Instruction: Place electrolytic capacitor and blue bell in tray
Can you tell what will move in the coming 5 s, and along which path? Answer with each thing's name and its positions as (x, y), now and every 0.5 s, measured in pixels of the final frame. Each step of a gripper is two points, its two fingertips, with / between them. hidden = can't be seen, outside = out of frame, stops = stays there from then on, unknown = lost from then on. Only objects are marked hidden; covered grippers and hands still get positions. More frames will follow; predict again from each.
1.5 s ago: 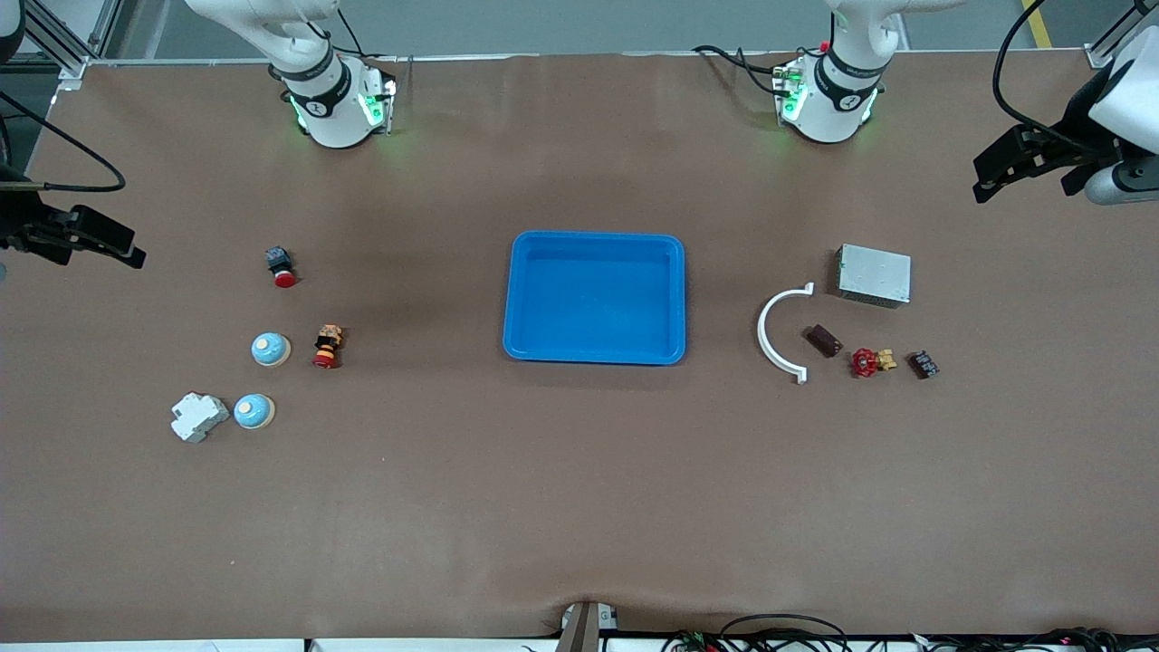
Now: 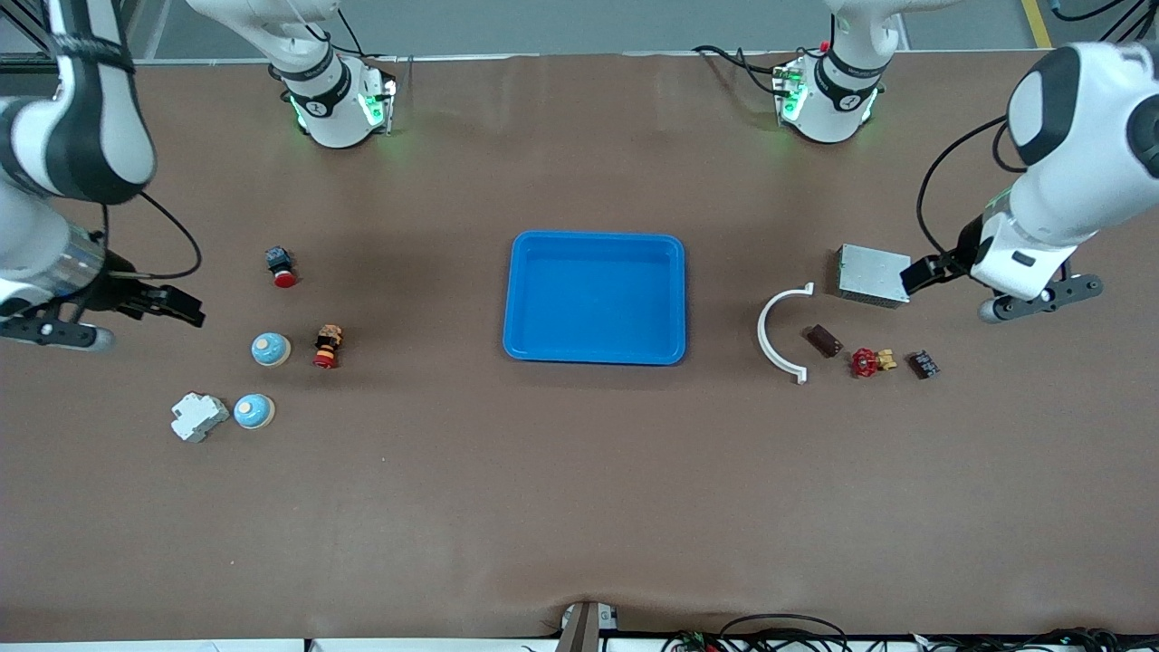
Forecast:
blue bell: (270, 348) (270, 348) (270, 348) (270, 348) (272, 343) (291, 308) (349, 269) (420, 259) (491, 249) (535, 265) (553, 280)
dark brown electrolytic capacitor: (824, 339) (824, 339) (824, 339) (824, 339) (824, 339) (816, 339) (764, 314) (713, 301) (662, 288) (638, 284) (643, 277)
robot's left gripper: (909, 288)/(966, 273) (869, 305)/(911, 280) (823, 327)/(853, 298) (817, 344)/(840, 320) (812, 352)/(831, 330) (812, 350)/(821, 340) (754, 317)/(765, 306) (677, 279)/(687, 268) (639, 277)/(649, 267) (635, 284)/(647, 270) (642, 312)/(670, 275)
robot's right gripper: (143, 314)/(199, 321) (199, 331)/(247, 338) (234, 345)/(277, 352) (245, 348)/(288, 355) (261, 347)/(291, 352) (276, 305)/(306, 313) (345, 259)/(375, 273) (432, 227)/(459, 245) (497, 224)/(521, 244) (524, 255)/(546, 277) (542, 269)/(563, 290)

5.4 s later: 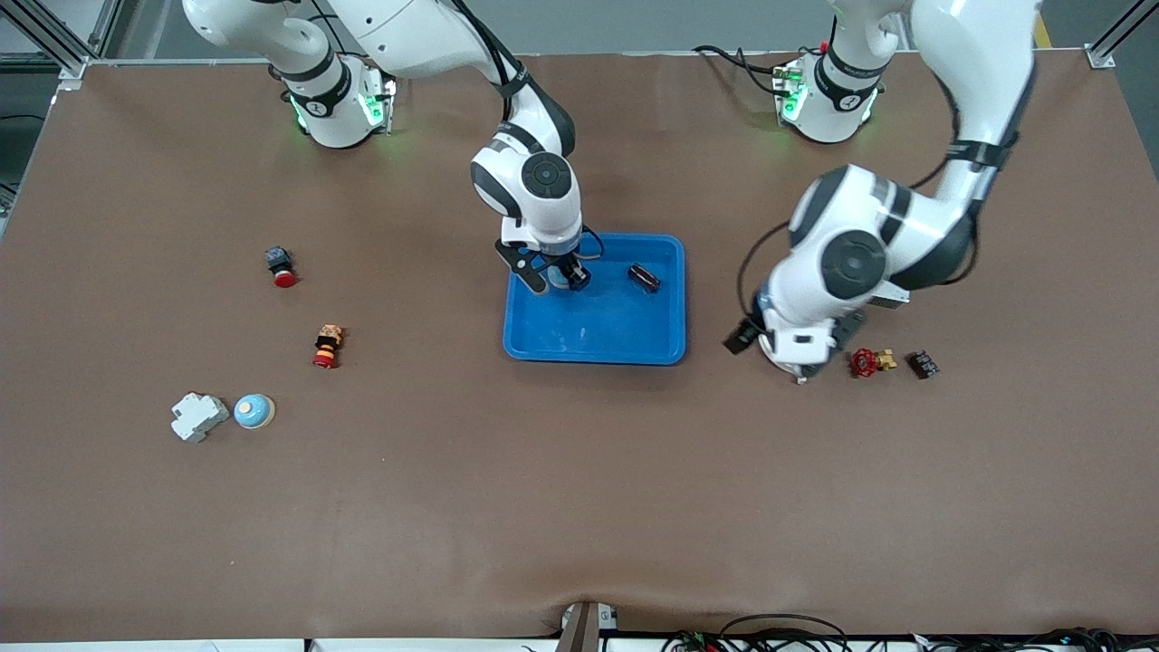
black electrolytic capacitor: (924, 364) hidden (924, 364) (924, 364) (924, 364) (920, 363) (860, 350) (767, 329) (684, 321) (644, 323) (636, 328)
robot's left gripper: (732, 338)/(768, 301) (850, 365)/(889, 331) (905, 380)/(944, 350) (913, 379)/(950, 353) (920, 368)/(934, 358) (919, 369)/(934, 360) (867, 352)/(883, 343) (773, 330)/(789, 320) (680, 315)/(692, 302) (637, 322)/(648, 310) (631, 336)/(649, 313)
robot's right gripper: (553, 263)/(573, 284) (549, 262)/(578, 292) (525, 266)/(561, 295) (440, 287)/(487, 309) (309, 335)/(363, 346) (209, 386)/(264, 389) (217, 414)/(267, 418) (227, 417)/(274, 420) (219, 415)/(266, 419) (232, 411)/(271, 414) (253, 405)/(284, 408)

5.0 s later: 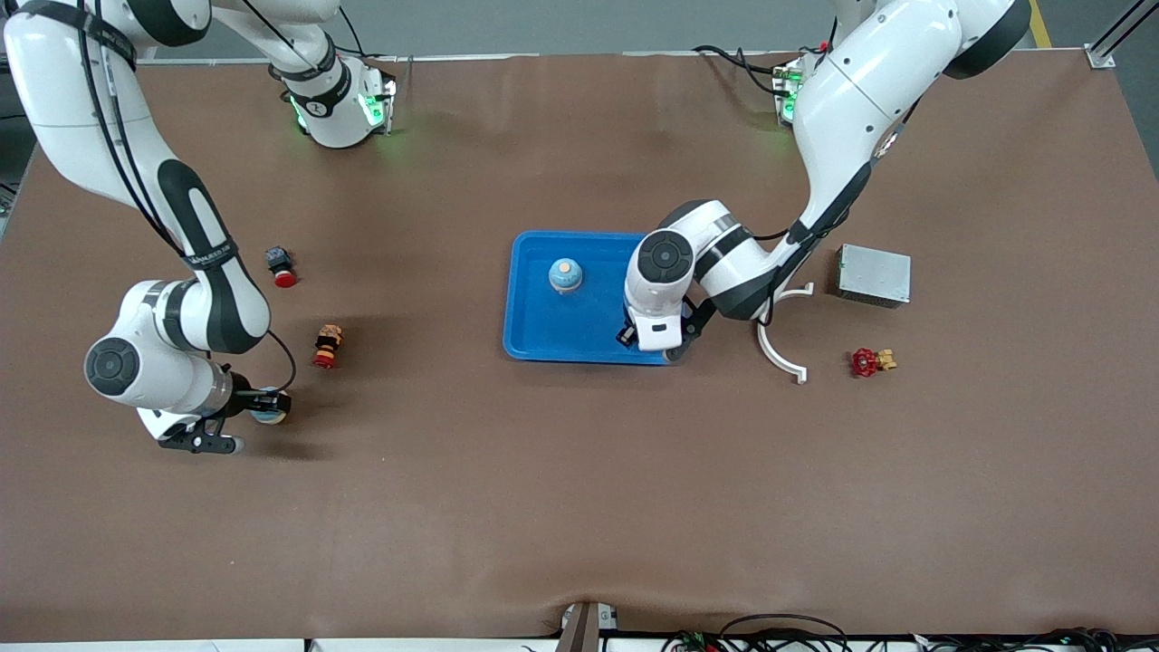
blue bell: (268, 406) (297, 377) (396, 328) (486, 297) (530, 292) (545, 311) (552, 316) stops
robot's left gripper: (631, 337)/(649, 313) (654, 350)/(686, 311) (720, 349)/(770, 316) (804, 343)/(871, 325) (875, 306)/(951, 297) (951, 271)/(1031, 266) (989, 224)/(1068, 220) stops
robot's right gripper: (254, 404)/(285, 407) (282, 373)/(314, 382) (382, 320)/(413, 337) (477, 285)/(504, 306) (519, 280)/(543, 301) (535, 297)/(556, 319) (543, 307)/(564, 329) (549, 307)/(570, 328) (548, 308)/(569, 329) (544, 302)/(574, 333) (538, 300)/(572, 331)

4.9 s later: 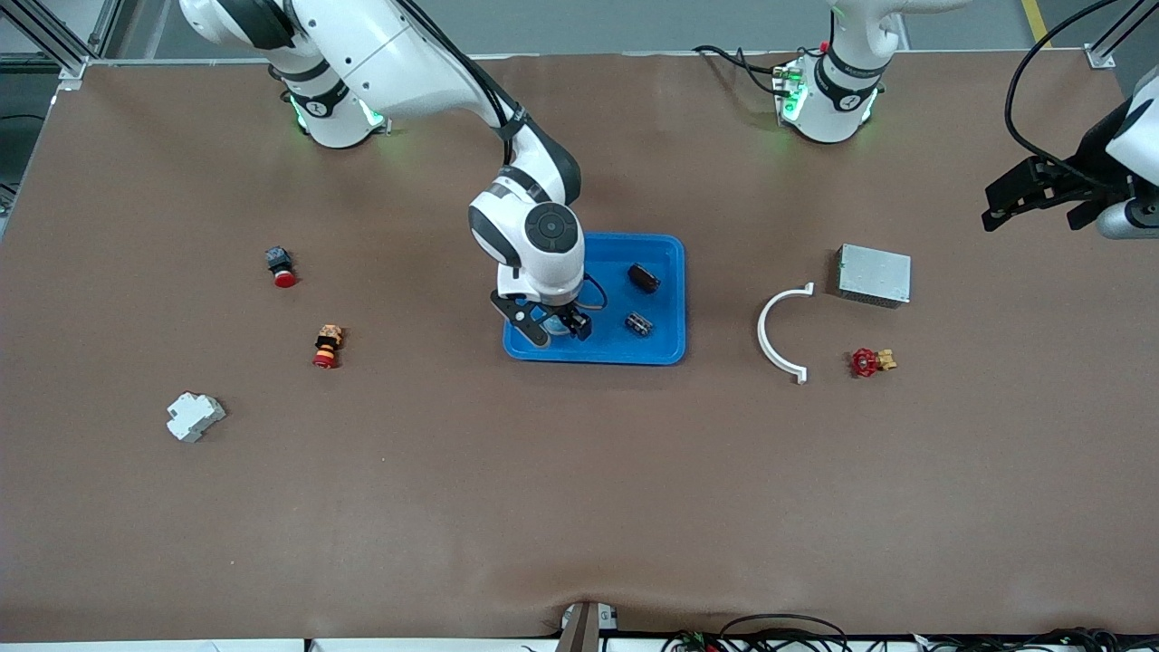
robot's left gripper: (988, 225)/(1066, 224) (987, 225)/(1065, 224) (984, 225)/(1062, 222) (981, 223)/(1058, 220) (978, 223)/(1055, 220) (993, 206)/(1070, 202) (1002, 198)/(1079, 193) (997, 197)/(1074, 193) (986, 195)/(1065, 192) stops
robot's right gripper: (541, 301)/(573, 332) (481, 301)/(523, 329) (351, 328)/(405, 347) (232, 325)/(293, 335) (155, 313)/(220, 321) (127, 313)/(196, 320) (112, 306)/(181, 307) (97, 274)/(167, 273) (94, 266)/(165, 265) stops

